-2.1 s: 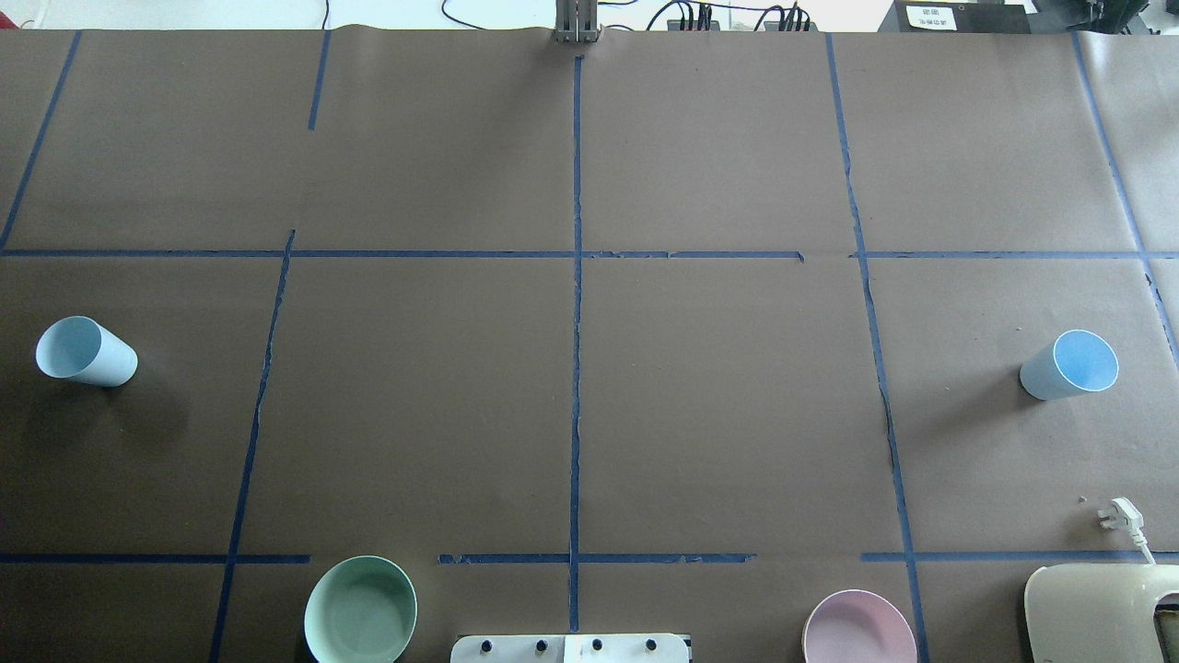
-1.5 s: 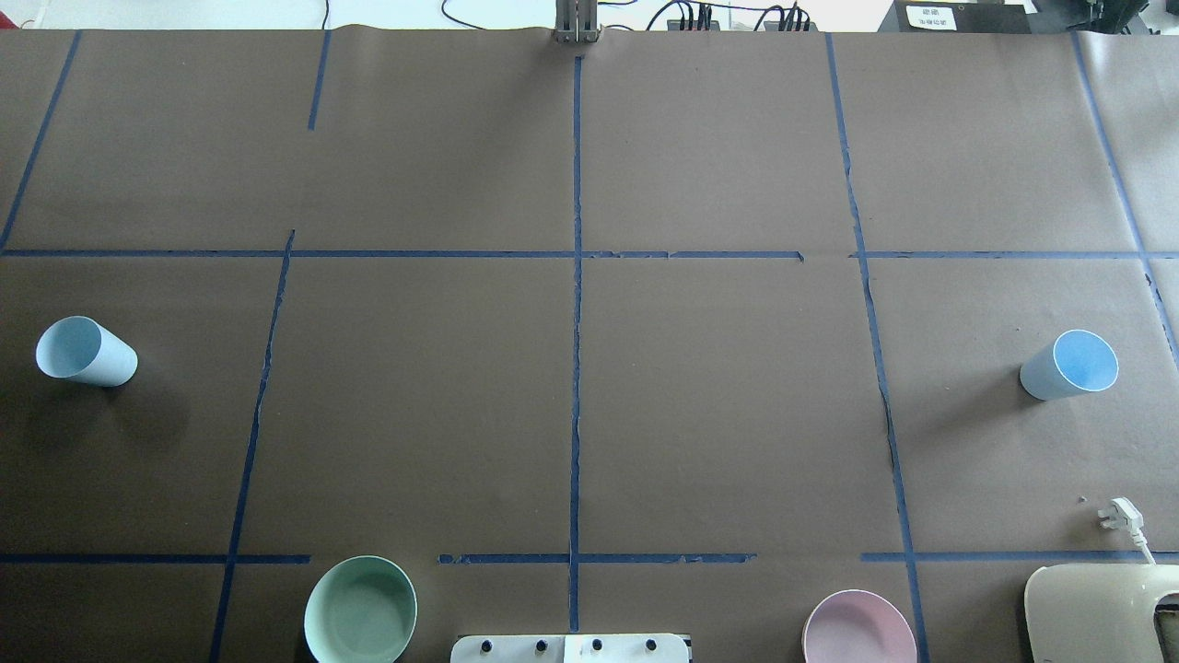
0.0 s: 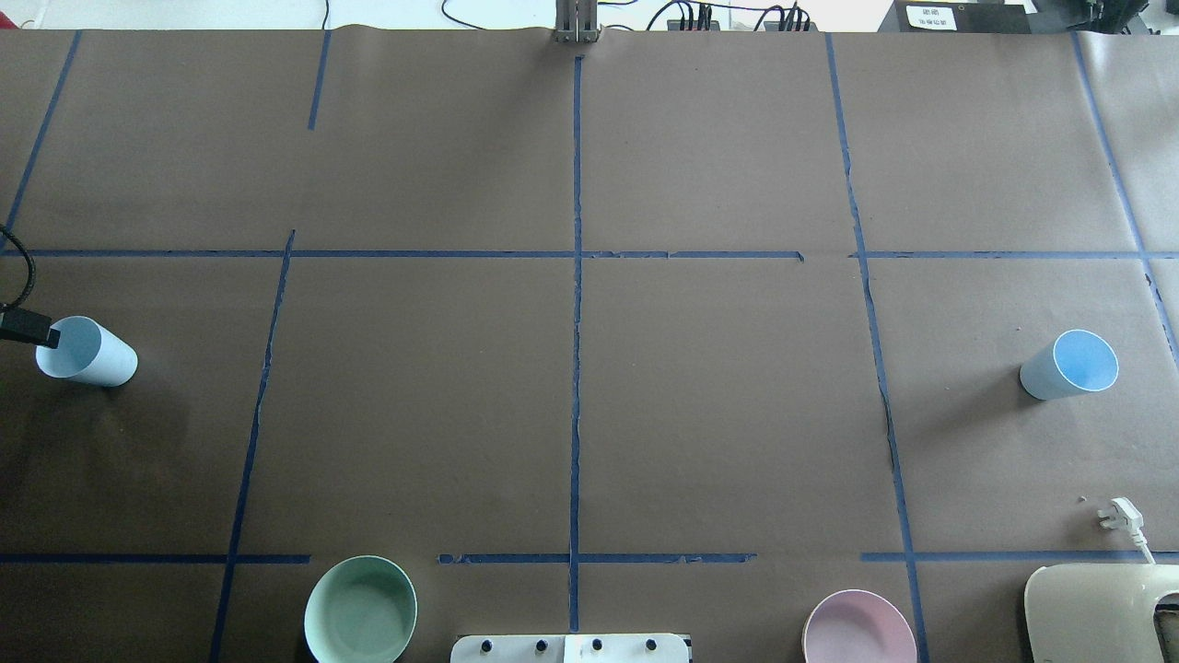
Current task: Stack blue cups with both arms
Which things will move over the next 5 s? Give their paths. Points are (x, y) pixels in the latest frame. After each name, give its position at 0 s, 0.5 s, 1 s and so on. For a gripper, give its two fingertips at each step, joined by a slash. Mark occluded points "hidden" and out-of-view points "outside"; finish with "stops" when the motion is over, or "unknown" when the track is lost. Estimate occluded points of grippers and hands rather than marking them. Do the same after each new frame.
pale blue cup: (87, 352) (85, 354) (123, 344) (233, 303) (425, 302) (558, 333) (563, 345) stops
robot's left gripper: (14, 348)/(82, 351) (40, 360)/(88, 360) (94, 356)/(96, 356) (209, 301)/(211, 301) (423, 312)/(425, 312) (535, 338)/(537, 338) (546, 359)/(553, 358) (503, 345)/(565, 338) (305, 282)/(378, 294) outside/(18, 277) outside

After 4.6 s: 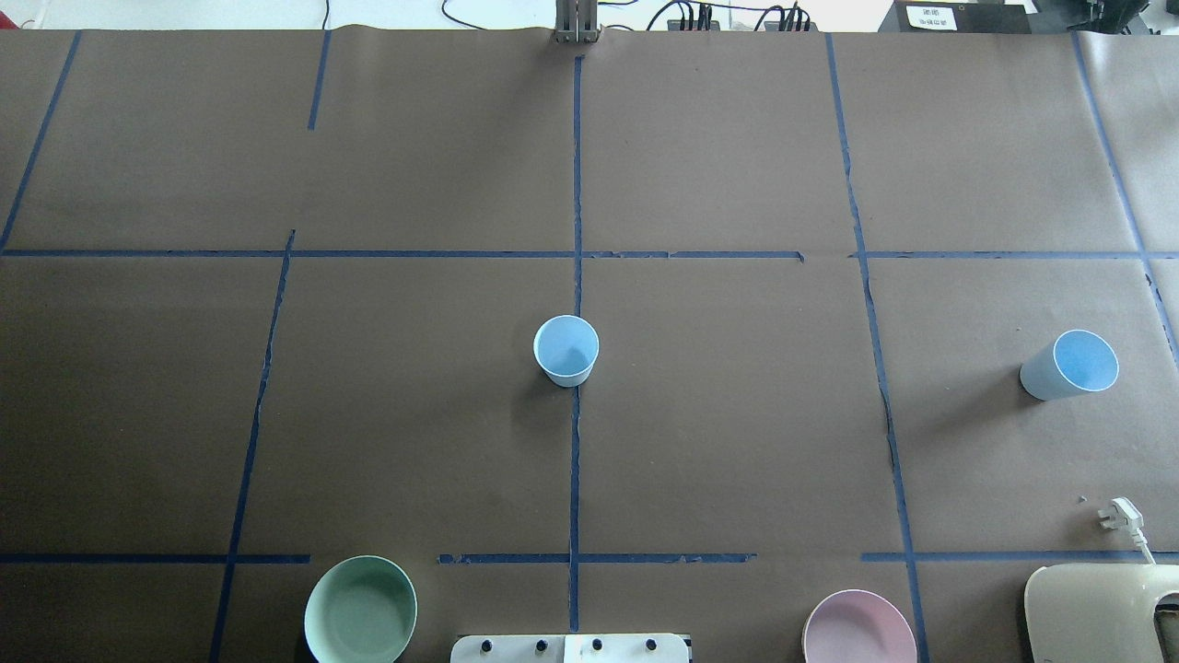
blue cup: (1068, 365) (1068, 365) (1068, 365) (1068, 365) (1068, 365) (1052, 354) (893, 277) (713, 284) (600, 313) (568, 330) (567, 338)
robot's right gripper: outside (1160, 297)/outside (1085, 322)/(1149, 321) (1081, 362)/(1146, 359) (1075, 365)/(1108, 363) (1066, 353)/(1068, 353) (909, 279)/(911, 280) (709, 296)/(711, 297) (608, 328)/(610, 329) (595, 337)/(598, 338) (571, 343)/(615, 358)

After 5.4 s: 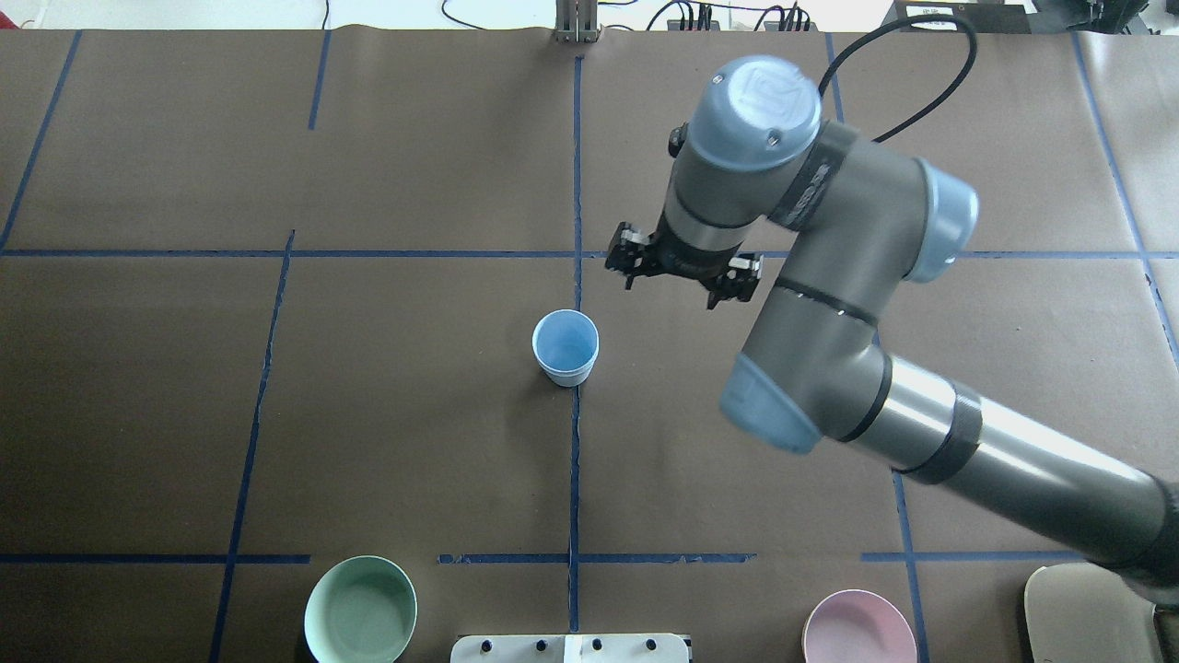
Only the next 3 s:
robot's right gripper: (634, 283)/(708, 301) (891, 208)/(963, 204) outside outside outside stops

